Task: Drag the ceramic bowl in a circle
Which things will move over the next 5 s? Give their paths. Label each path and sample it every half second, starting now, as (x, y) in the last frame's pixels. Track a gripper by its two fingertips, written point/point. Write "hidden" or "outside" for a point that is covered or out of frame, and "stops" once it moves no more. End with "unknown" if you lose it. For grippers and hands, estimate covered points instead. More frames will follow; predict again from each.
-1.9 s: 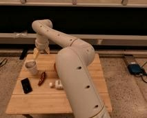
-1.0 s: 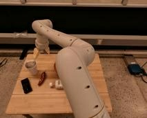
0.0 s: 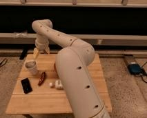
orange ceramic bowl: (65, 67) (65, 67) (65, 67) (65, 67) (65, 67) (65, 67) (65, 67) (65, 67) (65, 66) (67, 65) (72, 68)
robot's right gripper: (47, 55)/(35, 61) (47, 55)/(35, 61) (52, 54)/(39, 59) (65, 56)/(53, 60) (74, 60)/(62, 64) (78, 60)/(67, 64) (78, 63)/(67, 66) (76, 65)/(70, 67) (74, 63)/(74, 64) (76, 61)/(75, 61) (83, 63)/(82, 63)

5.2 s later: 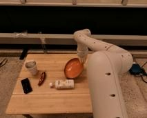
orange ceramic bowl: (74, 68) (65, 70) (54, 70) (54, 68) (56, 67) (61, 65) (68, 66) (70, 69) (64, 72) (58, 74) (57, 69)
white plastic bottle: (63, 84) (63, 86) (63, 86) (63, 86) (63, 86) (63, 86) (63, 86) (63, 86) (61, 88) (59, 91) (59, 91)
robot's right gripper: (82, 64)/(82, 64) (73, 65)/(72, 65) (62, 63)/(62, 64) (61, 61)/(60, 62) (62, 61)/(62, 61) (69, 58)/(68, 59) (77, 59)/(76, 59) (77, 62)/(76, 62) (70, 65)/(69, 65) (64, 66)/(64, 67) (64, 61)/(63, 62)

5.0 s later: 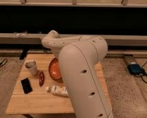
orange ceramic bowl: (57, 69) (61, 67) hidden (67, 73) (62, 75) (55, 75) (54, 71) (57, 66) (61, 68) (63, 72) (61, 73)
robot's right gripper: (64, 61)/(63, 62) (68, 58)/(67, 59) (75, 59)/(74, 60) (76, 64)/(75, 64) (70, 66)/(70, 67) (62, 67)/(61, 68) (61, 62)/(60, 63) (65, 58)/(64, 59) (69, 62)/(69, 62) (73, 66)/(71, 67) (72, 65)/(65, 69)

